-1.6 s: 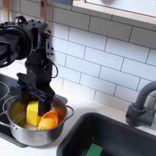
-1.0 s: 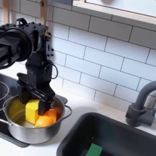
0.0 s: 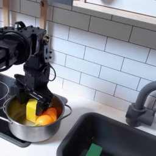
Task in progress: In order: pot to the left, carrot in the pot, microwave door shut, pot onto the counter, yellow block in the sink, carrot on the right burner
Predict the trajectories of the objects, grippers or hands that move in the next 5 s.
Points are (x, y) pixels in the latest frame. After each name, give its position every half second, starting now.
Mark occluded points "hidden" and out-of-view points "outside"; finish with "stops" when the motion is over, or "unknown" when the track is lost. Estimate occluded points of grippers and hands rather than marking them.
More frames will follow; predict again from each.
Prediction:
yellow block: (33, 111) (33, 110) (33, 110) (32, 103) (32, 94) (44, 90) (60, 97) (75, 117) (86, 132) (89, 144) (87, 155)
orange toy carrot: (46, 119) (46, 120) (46, 120) (42, 120) (38, 118) (42, 119) (42, 119) (41, 119) (43, 119) (42, 119) (41, 119)
green block: (94, 151) (94, 151) (94, 151) (94, 151) (94, 151) (94, 151) (94, 151) (94, 151) (94, 151) (95, 150) (96, 148)
gripper: (35, 104) (33, 109) (34, 110) (32, 102) (31, 94) (39, 85) (58, 94) (73, 117) (82, 132) (93, 140) (93, 137)

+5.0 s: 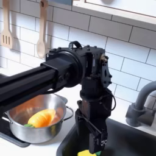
orange toy carrot: (41, 119) (41, 119) (41, 119) (41, 119) (41, 119) (41, 119) (38, 118) (35, 114) (31, 111) (22, 100) (13, 89)
gripper: (93, 137) (74, 115) (55, 96) (45, 101) (43, 106) (42, 112) (39, 120) (39, 121) (32, 109) (28, 81) (12, 71)

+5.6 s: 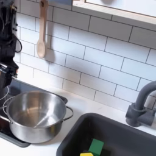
orange toy carrot: (3, 76) (4, 84) (4, 91) (4, 95) (5, 96) stops
gripper: (0, 77) (1, 85) (1, 89) outside (5, 70) (23, 77) (24, 90) (32, 95) (36, 99) (34, 111) (29, 113)

